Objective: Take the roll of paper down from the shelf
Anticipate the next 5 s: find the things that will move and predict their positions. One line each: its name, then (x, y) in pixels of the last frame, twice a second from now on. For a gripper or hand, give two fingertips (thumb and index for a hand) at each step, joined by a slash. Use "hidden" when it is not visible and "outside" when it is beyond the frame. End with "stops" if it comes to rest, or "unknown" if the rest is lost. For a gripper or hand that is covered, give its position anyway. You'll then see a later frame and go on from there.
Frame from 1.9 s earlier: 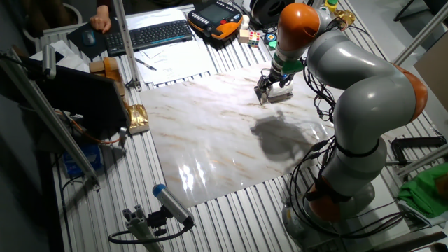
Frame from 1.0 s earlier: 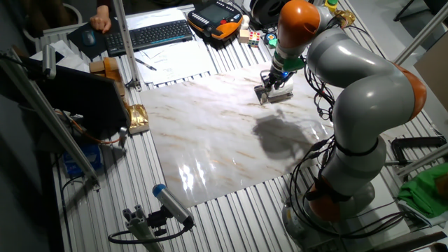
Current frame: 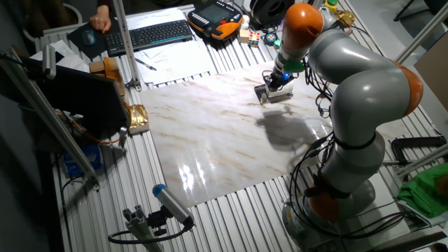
robot gripper: (279, 84)/(271, 90) (283, 86)/(271, 90) (286, 85)/(270, 89) (289, 85)/(271, 87) (289, 85)/(271, 83) (288, 85)/(271, 80) (286, 85)/(272, 77) (284, 85)/(274, 74) stops

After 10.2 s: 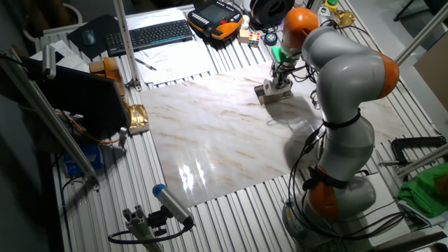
white paper roll: (277, 85) (272, 86) (268, 87) (264, 89) (259, 92) (254, 96) (250, 99) (248, 102) stops
robot gripper: (279, 87)/(274, 78) (275, 88)/(270, 79) (270, 90)/(265, 81) (266, 92)/(261, 83) (261, 95)/(256, 86) (258, 99)/(251, 90) (255, 102)/(247, 94) (254, 103)/(245, 96) (255, 103)/(244, 97) stops

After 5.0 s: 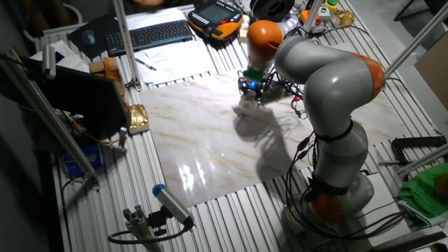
robot gripper: (255, 99)/(243, 98) (255, 98)/(243, 99) (254, 96)/(243, 99) (252, 95)/(242, 99) (251, 94)/(242, 100) (251, 94)/(242, 101) (251, 95)/(242, 102) (252, 94)/(240, 102) (252, 92)/(239, 101) (253, 88)/(240, 98) (256, 83)/(249, 93)
human hand: (145, 4)/(136, 3) (117, 20)/(112, 20) stops

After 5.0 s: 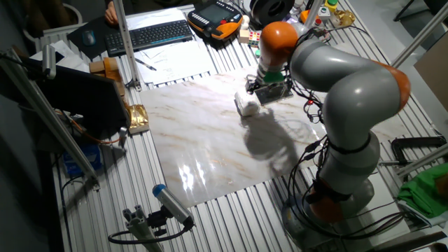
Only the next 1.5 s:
robot gripper: (256, 83)/(249, 93) (261, 80)/(257, 91) (267, 77)/(266, 88) (269, 76)/(270, 87)
human hand: (118, 22)/(113, 23) (136, 20)/(132, 23) (158, 18)/(156, 24) (167, 17)/(166, 24)

